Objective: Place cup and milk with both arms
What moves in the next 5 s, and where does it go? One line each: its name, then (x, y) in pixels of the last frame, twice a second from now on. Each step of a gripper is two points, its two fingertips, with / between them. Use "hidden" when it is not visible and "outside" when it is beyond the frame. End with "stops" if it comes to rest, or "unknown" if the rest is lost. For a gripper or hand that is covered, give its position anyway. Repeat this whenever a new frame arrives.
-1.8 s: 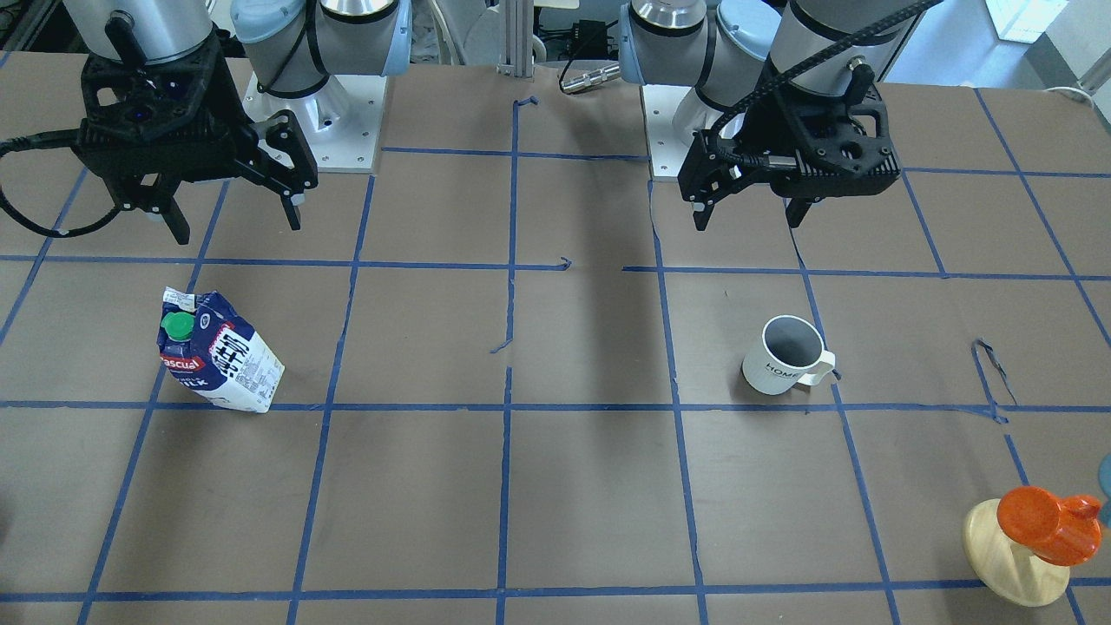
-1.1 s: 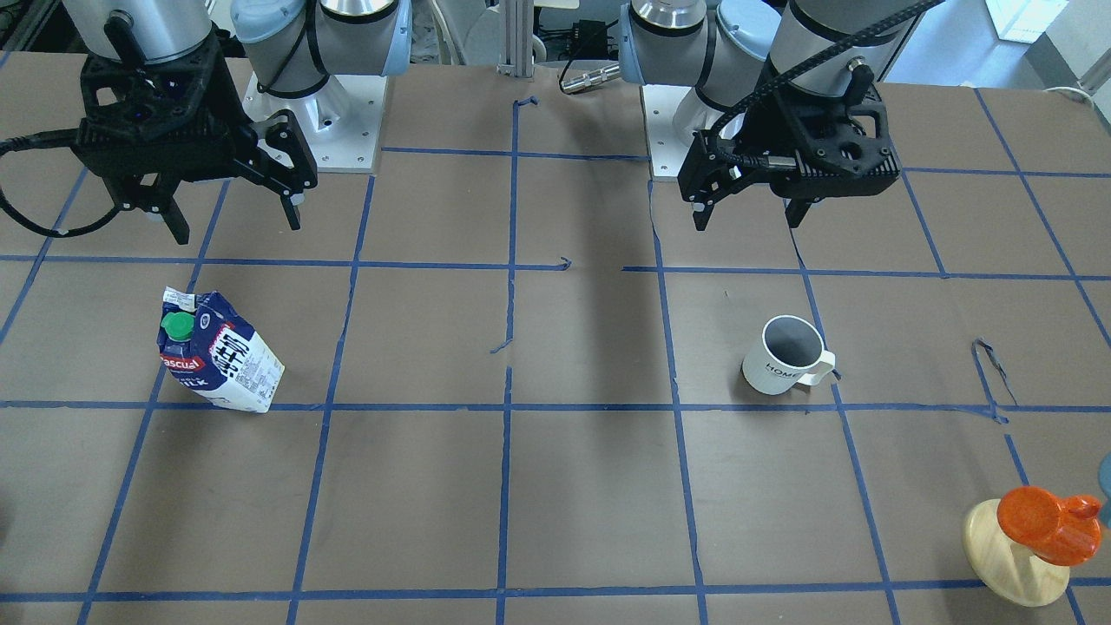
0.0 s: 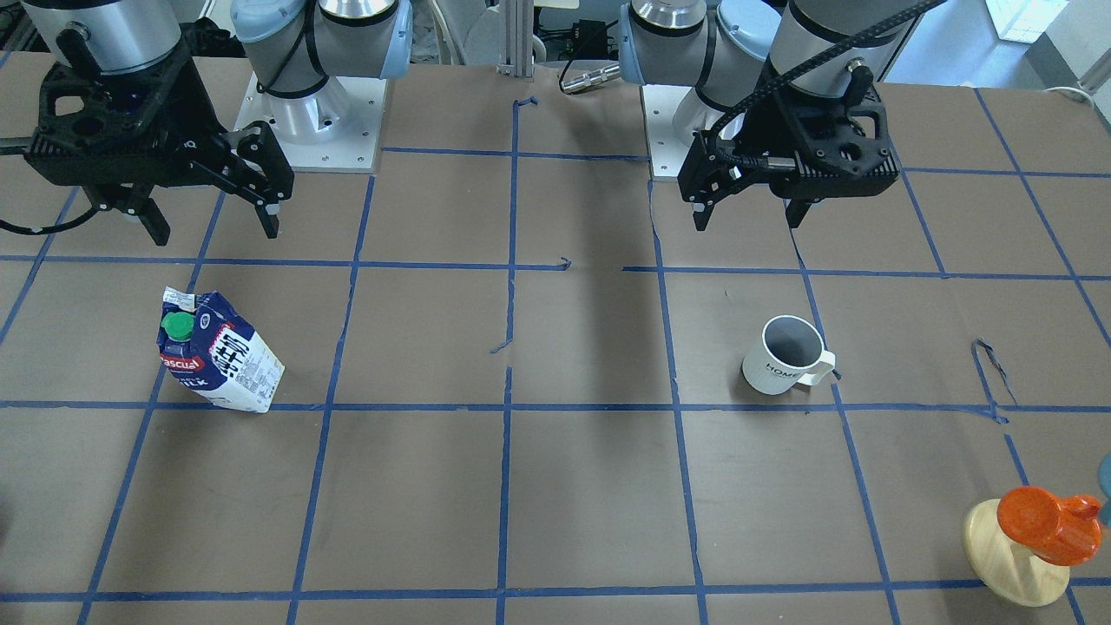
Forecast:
blue and white milk carton: (220, 352) (220, 352) (220, 352) (220, 352) (220, 352) (220, 352) (220, 352) (220, 352) (222, 351) (242, 345) (282, 334)
white mug: (786, 356) (786, 356) (786, 356) (786, 356) (786, 356) (786, 356) (786, 356) (786, 356) (777, 362) (718, 344) (610, 303)
robot's left gripper: (786, 222)/(702, 225) (786, 222)/(702, 226) (786, 222)/(702, 225) (789, 223)/(705, 226) (815, 253)/(735, 250) (798, 329)/(730, 316) (791, 349)/(730, 335) (768, 353)/(748, 348) (759, 357)/(755, 356) (701, 343)/(697, 343) (583, 299)/(580, 299)
robot's right gripper: (270, 232)/(171, 238) (266, 232)/(167, 236) (266, 233)/(167, 238) (259, 236)/(159, 240) (189, 288)/(100, 283) (198, 323)/(120, 318) (229, 326)/(158, 322) (230, 333)/(162, 330) (216, 335)/(189, 334) (218, 325)/(197, 325) (273, 308)/(250, 310)

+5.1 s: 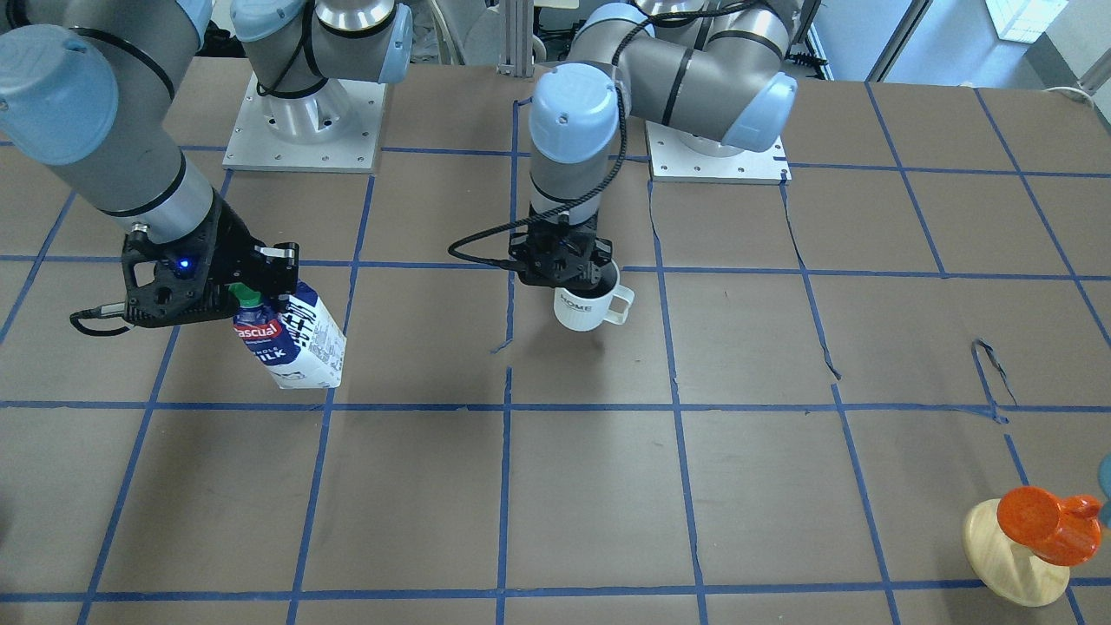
blue and white milk carton: (290, 332) (309, 325) (319, 323) (324, 323) (329, 323) (351, 328) (378, 335) (406, 341) (424, 366) (442, 392) (448, 401)
white mug: (588, 295) (535, 304) (508, 354) (517, 382) (526, 410) stops
robot's left gripper: (563, 287)/(560, 287) (506, 281)/(503, 280) (466, 356)/(463, 355) (499, 413)/(496, 413) (499, 417)/(496, 417) (501, 414)/(486, 415) (602, 446)/(533, 448) (727, 362)/(644, 366) (799, 235)/(716, 233) (821, 221)/(738, 221) (823, 220)/(739, 219)
robot's right gripper: (283, 305)/(261, 308) (302, 298)/(280, 300) (322, 294)/(300, 295) (327, 296)/(306, 298) (328, 297)/(307, 299) (329, 296)/(308, 298) (336, 295)/(315, 296) (403, 314)/(382, 314) (441, 348)/(417, 349) (453, 370)/(426, 373) (464, 372)/(418, 376)

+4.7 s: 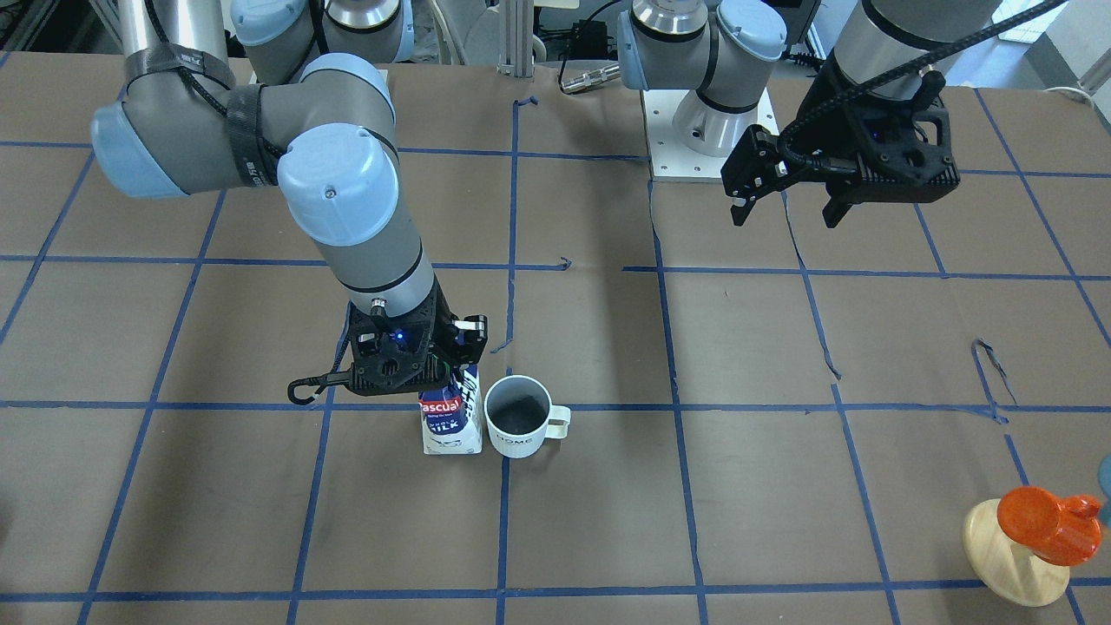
robot's right gripper: (455, 372)/(426, 374) (476, 373)/(408, 378) (386, 380)/(301, 378) (282, 281)/(187, 282) (283, 204)/(186, 210) (280, 205)/(183, 210) (279, 201)/(182, 206) (276, 201)/(178, 206) (258, 202)/(157, 205) stops

